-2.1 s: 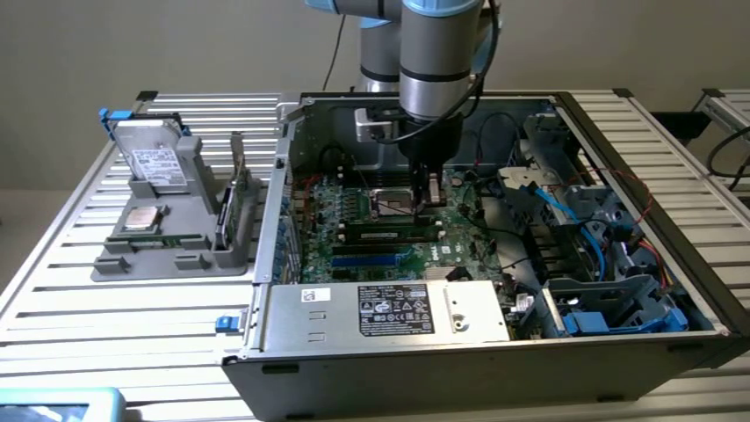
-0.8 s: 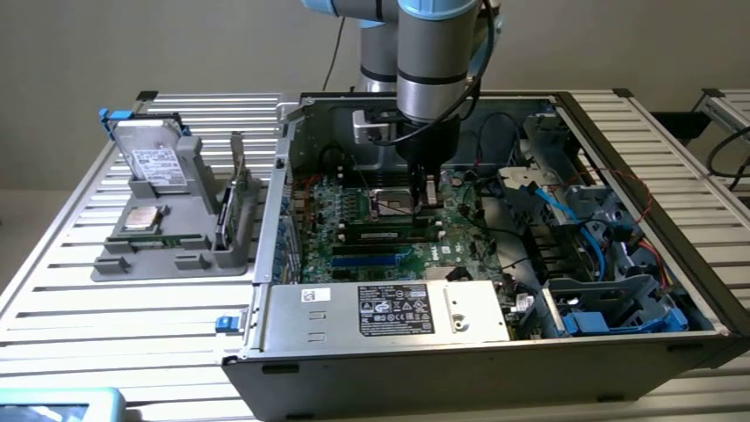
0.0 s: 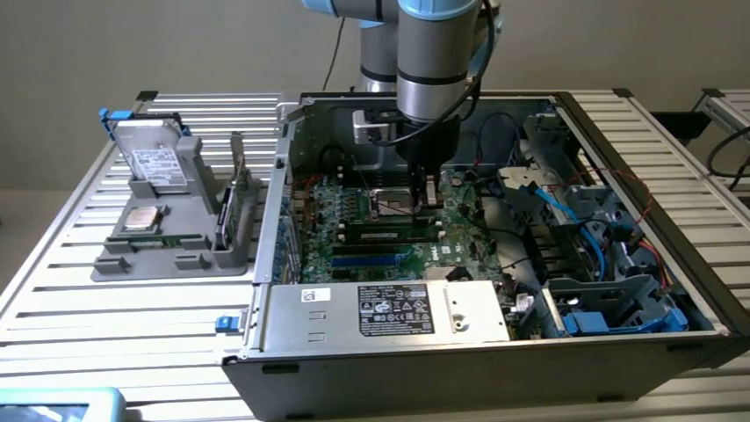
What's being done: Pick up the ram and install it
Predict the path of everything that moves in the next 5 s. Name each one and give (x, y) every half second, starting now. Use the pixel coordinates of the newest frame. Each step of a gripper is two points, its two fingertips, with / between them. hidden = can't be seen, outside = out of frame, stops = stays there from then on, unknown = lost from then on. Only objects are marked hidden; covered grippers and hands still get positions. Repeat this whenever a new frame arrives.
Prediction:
gripper: (419, 226)/(419, 226) (419, 227)/(419, 228) (417, 225)/(417, 226) (410, 223)/(410, 224) (397, 224)/(397, 224) (388, 224)/(388, 225) (385, 225)/(385, 225) stops

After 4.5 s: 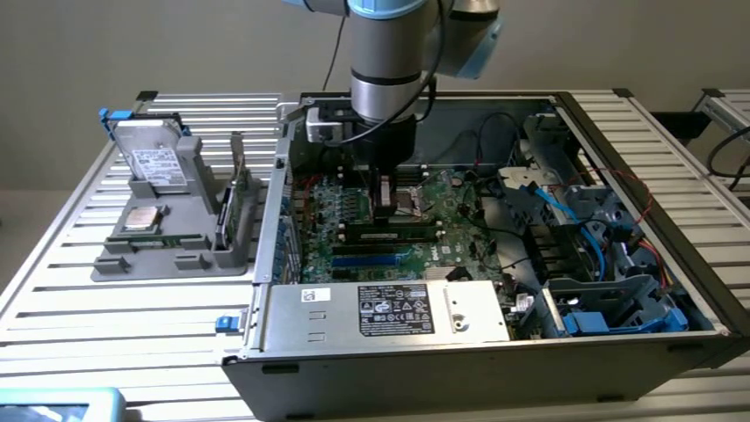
gripper: (380, 225)/(380, 225) (381, 226)/(381, 226) (381, 227)/(381, 227) (381, 228)/(381, 228) (381, 228)/(381, 228) (385, 221)/(385, 222) (393, 219)/(393, 219) (401, 217)/(401, 217) stops

